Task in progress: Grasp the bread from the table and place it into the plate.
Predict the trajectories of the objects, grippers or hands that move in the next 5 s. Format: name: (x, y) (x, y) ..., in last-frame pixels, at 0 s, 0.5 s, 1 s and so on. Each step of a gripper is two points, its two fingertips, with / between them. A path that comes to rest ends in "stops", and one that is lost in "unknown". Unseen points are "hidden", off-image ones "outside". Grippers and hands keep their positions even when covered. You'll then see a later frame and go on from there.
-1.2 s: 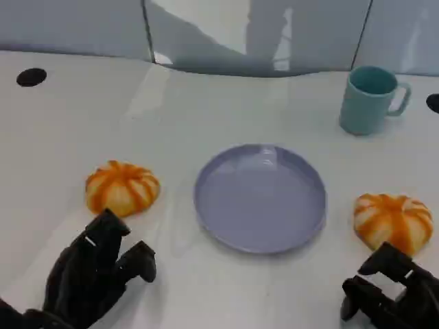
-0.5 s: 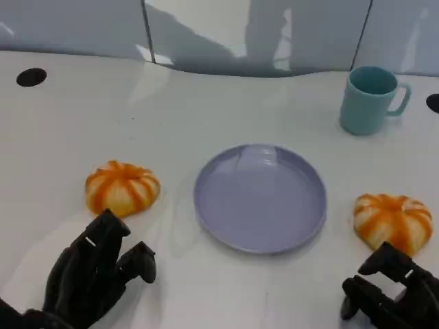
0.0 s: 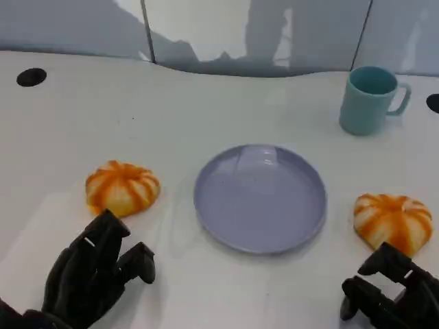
orange striped bread: (123, 189) (123, 189) (123, 189) (123, 189) (123, 189) (123, 189) (123, 189) (124, 191) (126, 190) (135, 167) (176, 146)
left gripper: (148, 280)/(128, 233) (153, 253)/(142, 199) (145, 247)/(156, 168) (130, 243)/(161, 162) (121, 230)/(154, 165) (118, 223)/(150, 168) (117, 218)/(148, 173) (119, 215)/(147, 178) (122, 213)/(147, 182) (138, 194)/(153, 161) (181, 174)/(192, 141)
right gripper: (345, 317)/(359, 271) (342, 314)/(356, 269) (336, 311)/(350, 266) (334, 311)/(349, 265) (335, 311)/(350, 266) (337, 312)/(351, 267) (339, 313)/(354, 268) (343, 318)/(358, 272) (346, 321)/(361, 275) (344, 317)/(359, 272) (344, 316)/(358, 270)

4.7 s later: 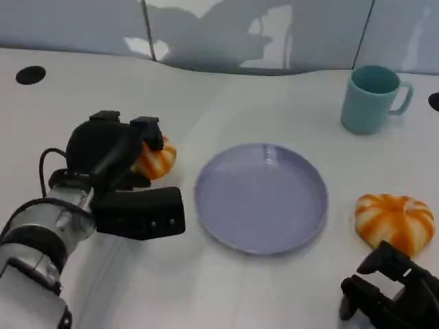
orange striped bread: (140, 154) (200, 140) (228, 161) (250, 180) (254, 204) (255, 213) stops
left gripper: (147, 182)/(158, 147) (204, 169)/(215, 136) (225, 187)/(245, 158) (242, 203)/(268, 179) (243, 209)/(279, 169) (254, 199)/(280, 141) (238, 176)/(253, 116) (215, 184)/(196, 145) (175, 240)/(150, 198) (162, 269)/(140, 224) (161, 272)/(139, 227)

